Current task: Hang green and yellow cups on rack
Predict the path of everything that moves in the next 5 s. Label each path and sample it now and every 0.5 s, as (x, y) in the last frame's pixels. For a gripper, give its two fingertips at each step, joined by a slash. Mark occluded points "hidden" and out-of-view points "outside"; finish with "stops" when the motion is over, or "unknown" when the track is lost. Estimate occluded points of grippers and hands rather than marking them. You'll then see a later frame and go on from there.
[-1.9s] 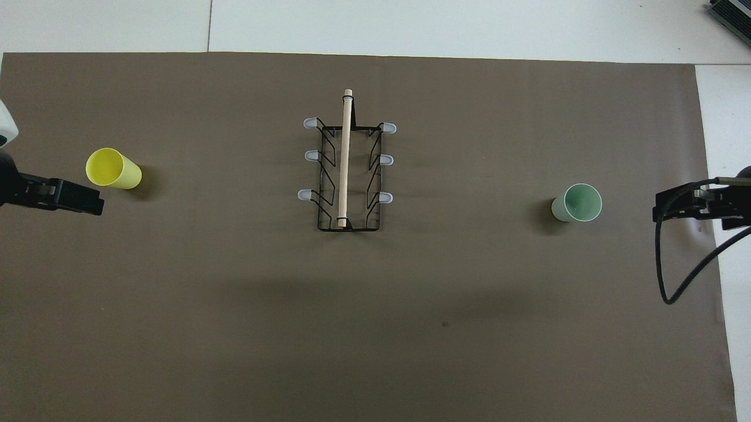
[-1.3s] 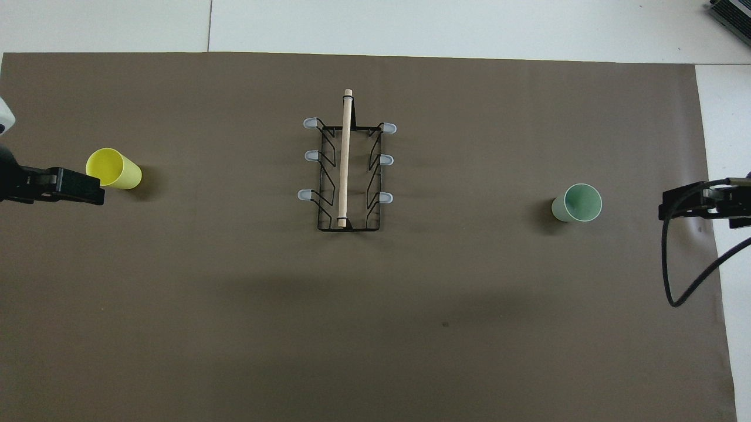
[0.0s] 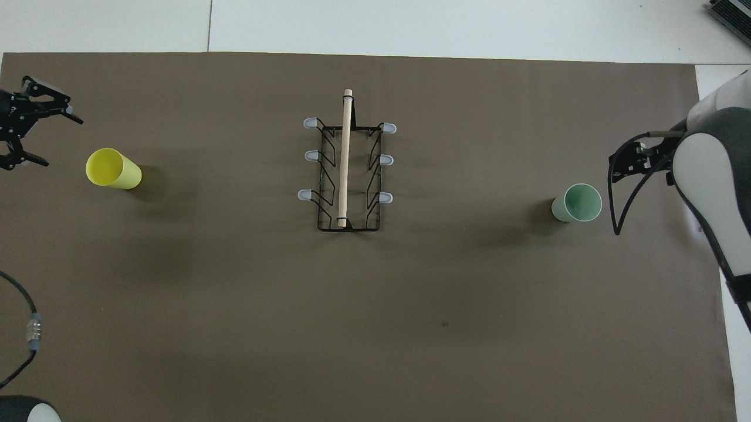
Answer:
yellow cup: (113, 169) (113, 169) (113, 169) (113, 169) (113, 168) (115, 163) (125, 158) (132, 139) (135, 124) (155, 129) (225, 156)
robot's left gripper: (76, 122)/(44, 160) (54, 115)/(47, 158) (61, 137)/(67, 177) (73, 156)/(88, 193) (95, 165)/(117, 196) (101, 152)/(129, 179) (124, 144)/(152, 173) (121, 129)/(142, 152) (103, 107)/(122, 136) (136, 107)/(141, 144) (228, 134)/(213, 166)
robot's right gripper: (668, 179)/(615, 177) (656, 172)/(604, 178) (630, 180)/(587, 208) (590, 187)/(571, 231) (548, 185)/(556, 230) (544, 201)/(562, 239) (549, 198)/(564, 238) (545, 197)/(561, 235) (558, 188)/(575, 225) (571, 184)/(586, 218) (571, 174)/(582, 203)

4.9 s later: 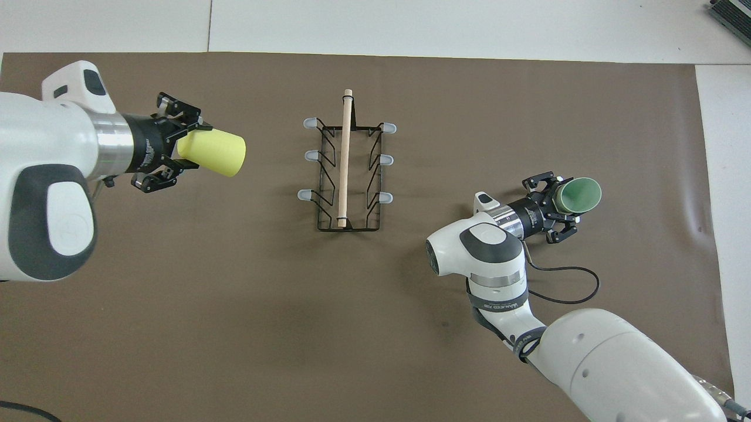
yellow cup: (211, 151) (267, 170) (302, 193) (313, 203) stops
green cup: (577, 196) (586, 199) hidden (562, 185) (554, 177) (543, 164) (580, 161) (567, 158) (459, 178) (406, 184) (388, 184)
robot's left gripper: (204, 126)/(193, 160) (280, 151)/(255, 177) (298, 168)/(271, 190) (322, 185)/(296, 207) (315, 183)/(276, 214) (242, 181)/(189, 197) (135, 195)/(77, 194) (97, 184)/(35, 177) (112, 198)/(47, 187) (112, 206)/(47, 195) (112, 207)/(47, 196)
robot's right gripper: (572, 179)/(584, 207) (572, 174)/(575, 205) (610, 192)/(597, 224) (599, 189)/(576, 217) (562, 172)/(536, 194) (542, 157)/(522, 177) (574, 151)/(559, 171) (559, 144)/(547, 168) (453, 155)/(432, 181) (407, 169)/(383, 195) (386, 170)/(362, 196)

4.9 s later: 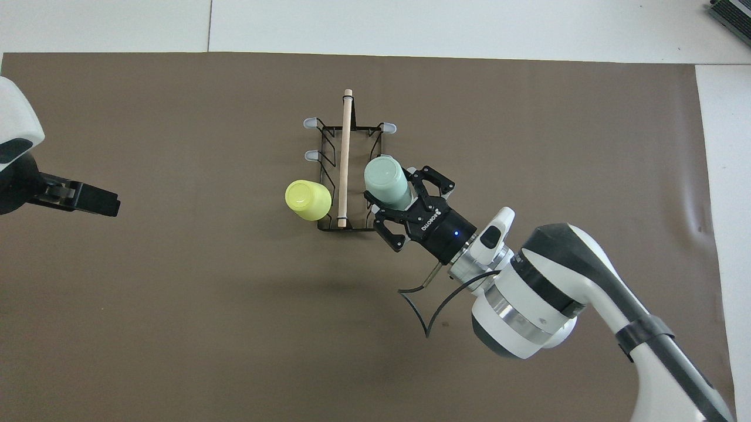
green cup: (388, 183) (383, 189) (386, 195) (382, 202) stops
robot's right gripper: (389, 167)/(365, 193) (384, 174)/(361, 199) (389, 181)/(367, 205) (387, 186)/(361, 213) (401, 173)/(369, 206) (457, 144)/(416, 179) (546, 105)/(502, 142) (589, 94)/(553, 139) (598, 109)/(564, 151) (646, 150)/(595, 176) (673, 204)/(609, 204)

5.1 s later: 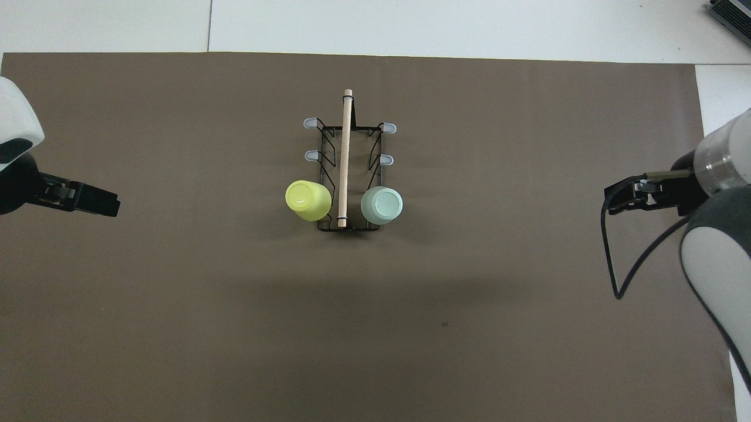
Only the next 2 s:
robot's right gripper: (680, 210)/(615, 208) (713, 226)/(650, 217) stops

